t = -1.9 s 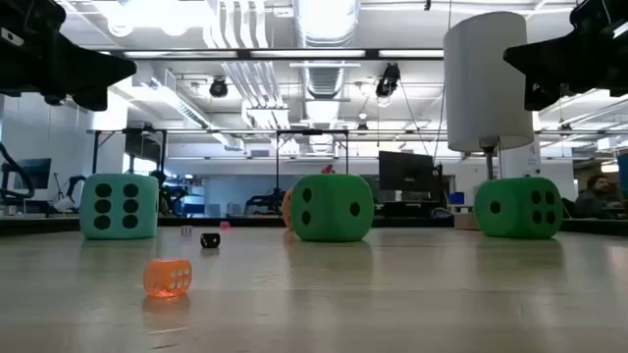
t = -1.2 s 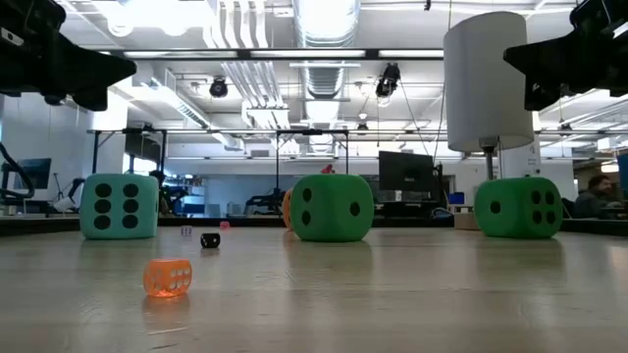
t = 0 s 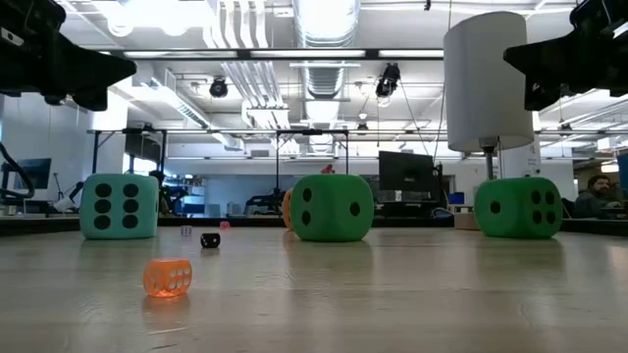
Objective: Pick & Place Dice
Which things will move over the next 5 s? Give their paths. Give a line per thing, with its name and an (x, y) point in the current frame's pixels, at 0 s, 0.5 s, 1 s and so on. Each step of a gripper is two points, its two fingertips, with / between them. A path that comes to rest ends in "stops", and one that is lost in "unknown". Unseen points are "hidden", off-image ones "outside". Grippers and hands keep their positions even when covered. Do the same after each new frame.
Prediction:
robot's left gripper: (134, 68)/(134, 67) (134, 68)/(134, 67) (134, 68)/(134, 67) (134, 68)/(134, 67) (134, 68)/(134, 67) (134, 68)/(134, 67) (134, 68)/(134, 67) (134, 68)/(134, 67) (134, 67)/(133, 67) (134, 68)/(133, 67) (137, 53)/(136, 52)
robot's right gripper: (505, 56)/(505, 56) (505, 51)/(505, 51) (505, 49)/(505, 49) (510, 20)/(510, 20) (511, 20)/(510, 20) (513, 14)/(513, 14) outside (491, 10)/(491, 10) (466, 3)/(466, 3) (450, 23)/(450, 23) (449, 24)/(449, 24)

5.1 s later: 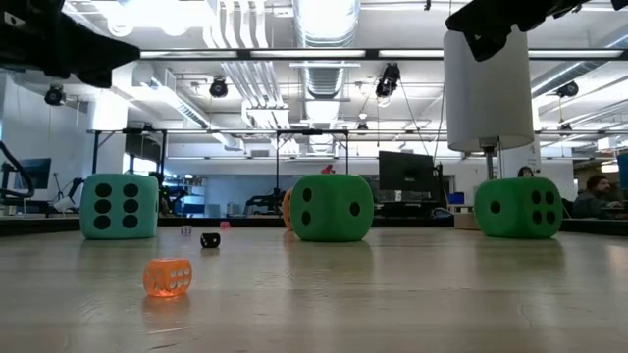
robot's left gripper: (140, 50)/(139, 49) (157, 24)/(157, 23) (162, 23)/(161, 22) (162, 22)/(161, 22) (162, 22)/(161, 22) (162, 22)/(161, 22) (183, 44)/(183, 44) (186, 48)/(186, 48) stops
robot's right gripper: (449, 25)/(449, 25) (459, 46)/(459, 46) (476, 84)/(476, 84) (502, 104)/(502, 104) (495, 101)/(496, 103) (490, 100)/(493, 106) (490, 100)/(494, 107) (490, 100)/(494, 107) (490, 100)/(494, 107) (491, 100)/(495, 107) (503, 113)/(513, 118)

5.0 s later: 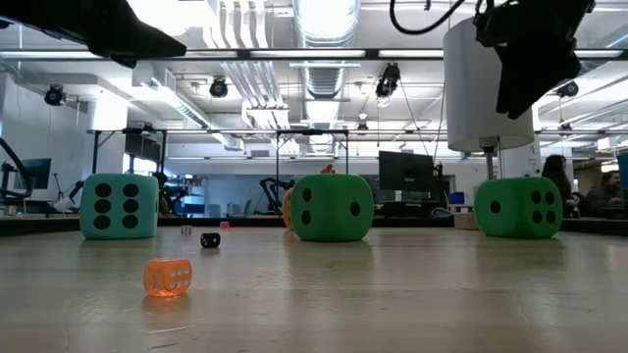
large green foam die: (518, 208) (518, 208) (518, 208) (518, 208) (518, 208) (518, 208) (519, 208) (519, 208) (518, 205) (518, 195) (520, 188)
robot's left gripper: (186, 50)/(186, 50) (183, 63)/(182, 62) (180, 69)/(180, 69) stops
robot's right gripper: (503, 113)/(513, 118) (510, 134)/(530, 134) (501, 144)/(526, 141) (497, 163)/(525, 159) (496, 175)/(525, 173) (497, 183)/(526, 180) (499, 193)/(529, 190) (498, 194)/(528, 193) (499, 193)/(525, 193) (501, 176)/(523, 182) (506, 167)/(524, 174)

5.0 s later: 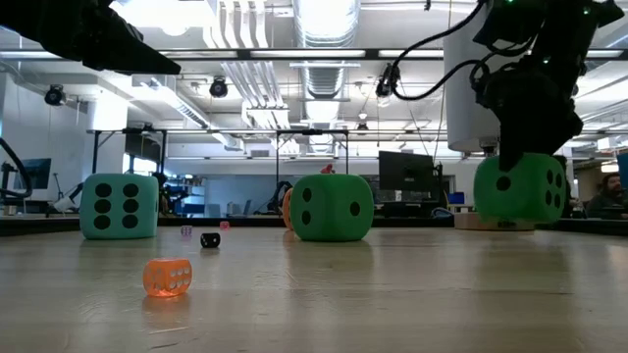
large green foam die: (520, 188) (516, 154) (546, 102) (598, 59) hidden hidden hidden hidden hidden hidden hidden
robot's left gripper: (180, 69)/(180, 69) (180, 69)/(180, 69) (180, 69)/(180, 69) (180, 69)/(180, 69) (180, 69)/(180, 69) (180, 69)/(180, 69) (180, 69)/(180, 69) (180, 69)/(180, 69) (169, 61)/(169, 61) stops
robot's right gripper: (506, 167)/(524, 174) (509, 127)/(517, 146) (541, 62)/(524, 100) outside/(594, 48) outside outside outside outside outside outside outside

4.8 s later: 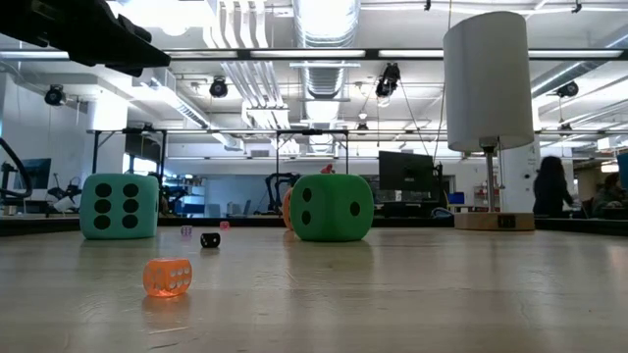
robot's right gripper: outside outside outside outside outside outside outside outside outside (593, 36)/(547, 68) (467, 25)/(469, 52)

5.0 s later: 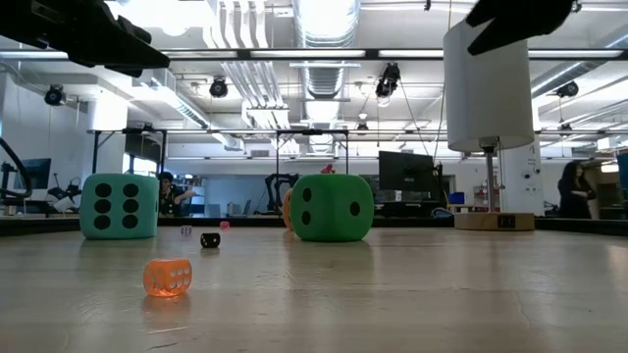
large green foam die: (332, 208) (332, 208) (332, 208) (332, 208) (332, 208) (332, 208) (332, 208) (343, 208) (371, 207) (399, 207) (416, 207)
robot's left gripper: (169, 62)/(168, 62) (169, 63)/(168, 62) (176, 46)/(175, 45) (231, 76)/(231, 75) (266, 139)/(266, 139) (265, 171)/(265, 171) (271, 174)/(271, 174) (288, 188)/(288, 188) (326, 201)/(326, 201) (376, 192)/(376, 192) (328, 128)/(328, 128)
robot's right gripper: (467, 25)/(469, 52) (449, 52)/(461, 65) (444, 80)/(458, 87) (443, 83)/(458, 90) (444, 84)/(458, 91) (443, 83)/(458, 91) (443, 83)/(457, 91) (442, 82)/(457, 90) (441, 81)/(456, 90) (443, 83)/(457, 91) (456, 91)/(458, 98)

